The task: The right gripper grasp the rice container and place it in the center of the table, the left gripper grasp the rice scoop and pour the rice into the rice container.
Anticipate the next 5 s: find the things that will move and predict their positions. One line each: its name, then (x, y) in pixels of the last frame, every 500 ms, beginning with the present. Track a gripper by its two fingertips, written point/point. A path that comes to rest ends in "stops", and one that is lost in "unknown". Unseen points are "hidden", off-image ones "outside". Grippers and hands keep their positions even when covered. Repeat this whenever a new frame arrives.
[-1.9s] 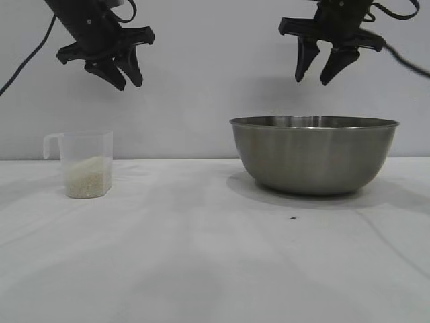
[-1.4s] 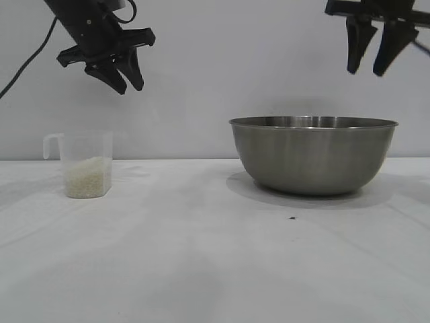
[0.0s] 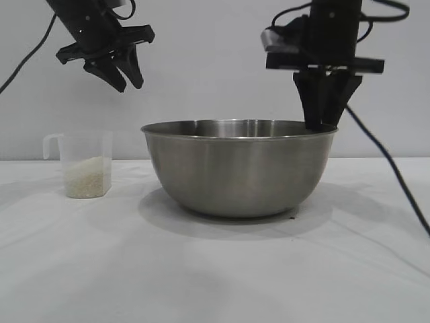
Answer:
left gripper: (122, 92)/(140, 88) (120, 71)/(138, 67) (118, 49)/(136, 45) (103, 42)/(123, 41) (101, 50)/(122, 48) (101, 49)/(122, 48) (102, 53)/(123, 50) (66, 44)/(90, 42) (44, 97)/(63, 94) (35, 152)/(48, 149) (49, 152)/(59, 151)

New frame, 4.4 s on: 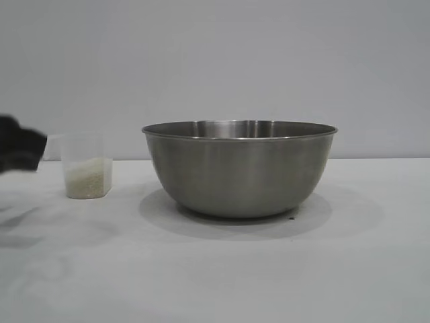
clear plastic measuring cup: (84, 165) (84, 165) (84, 165) (104, 152) (157, 56) (200, 79) (207, 77) (204, 67) (179, 77) (124, 126) (70, 176)
left gripper: (32, 152)/(46, 148) (47, 153)/(59, 152) (54, 149)/(59, 149) (74, 129)/(80, 129) (152, 20)/(155, 11) (226, 49)/(230, 41) (236, 49)/(241, 41) (227, 37)/(231, 30) (162, 47)/(167, 42) (96, 101)/(102, 98) (29, 155)/(37, 154)

